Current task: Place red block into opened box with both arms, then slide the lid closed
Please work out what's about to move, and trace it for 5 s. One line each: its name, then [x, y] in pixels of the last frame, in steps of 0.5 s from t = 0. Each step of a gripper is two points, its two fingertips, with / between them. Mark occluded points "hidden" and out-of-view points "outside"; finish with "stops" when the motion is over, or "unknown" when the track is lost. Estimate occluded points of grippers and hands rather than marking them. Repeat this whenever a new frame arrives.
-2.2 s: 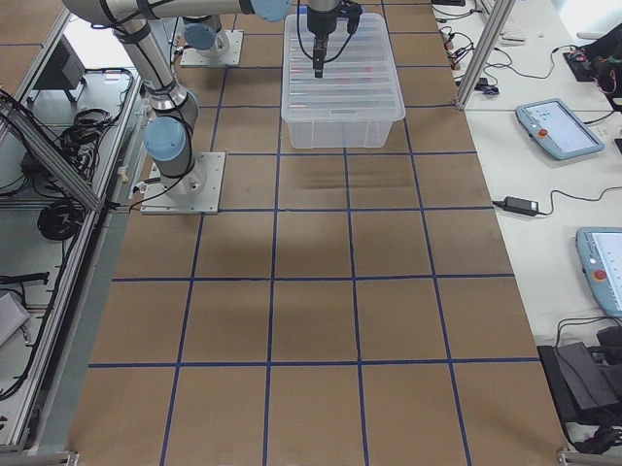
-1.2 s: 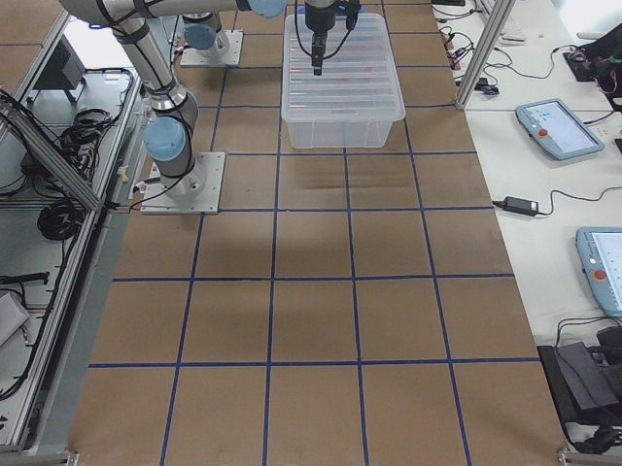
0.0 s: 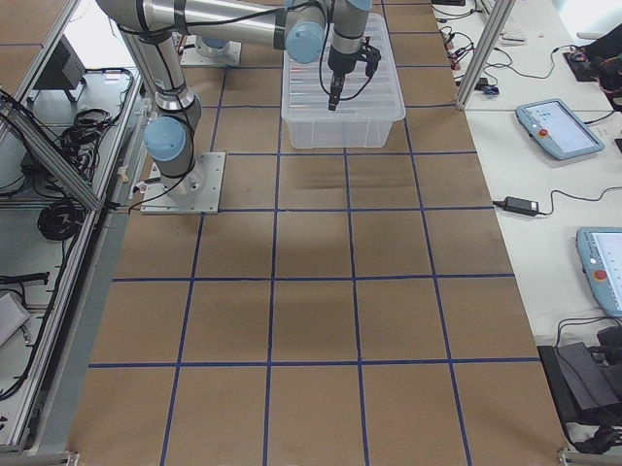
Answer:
clear plastic lid: [341, 67] [341, 68] [342, 68] [342, 69] [343, 76] [344, 84] [345, 90] [345, 96] stops
red block: hidden hidden hidden hidden hidden hidden hidden hidden [344, 5] [339, 25] hidden
robot's left gripper: outside outside [336, 4]/[337, 12] [336, 12]/[336, 21] [332, 16]/[331, 25] [331, 19]/[331, 25] [338, 6]/[338, 10] outside [341, 4]/[342, 8] [334, 30]/[335, 35] [331, 36]/[332, 41]
robot's right gripper: [336, 90]/[332, 110] [338, 105]/[333, 125] [339, 113]/[335, 133] [342, 120]/[337, 140] [344, 126]/[340, 147] [344, 137]/[343, 158] [345, 147]/[345, 169] [347, 151]/[347, 174] [348, 153]/[348, 175] [348, 153]/[348, 174] [347, 133]/[347, 155]

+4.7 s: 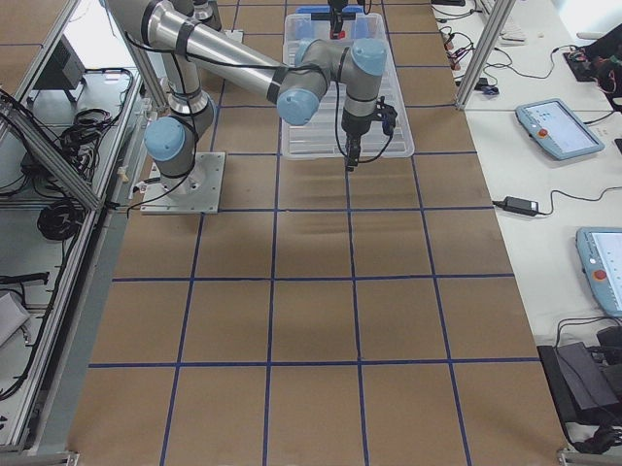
robot's left gripper: [333, 34]/[334, 39] [329, 39]/[331, 44] [328, 50]/[329, 55] [325, 56]/[326, 61] [330, 43]/[332, 55] [336, 20]/[339, 31] outside outside stops
robot's right gripper: [349, 147]/[350, 169] [345, 126]/[345, 149] [344, 129]/[344, 151] [345, 135]/[344, 157] [345, 140]/[344, 162] [345, 143]/[344, 167] [341, 159]/[341, 183] [346, 169]/[347, 193] [344, 167]/[343, 190] [344, 163]/[343, 186] [345, 157]/[343, 179]

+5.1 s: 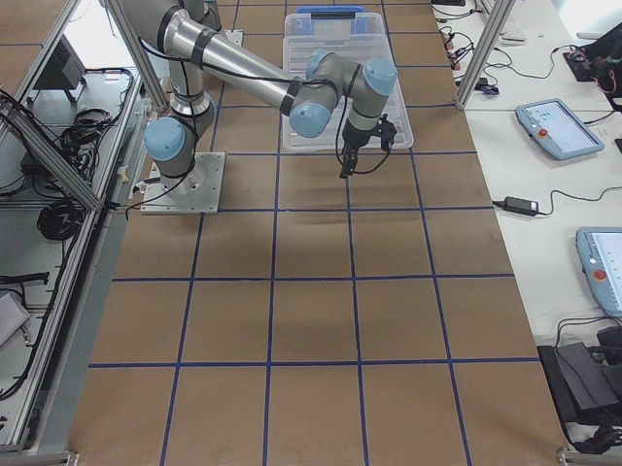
clear plastic lid: [345, 92] [344, 84] [343, 75] [342, 69] stops
robot's right gripper: [345, 155]/[343, 177] [345, 142]/[343, 162] [345, 131]/[341, 151] [344, 126]/[341, 144] [345, 125]/[341, 143] [343, 108]/[339, 127] [325, 75]/[321, 94] [318, 67]/[314, 87] stops

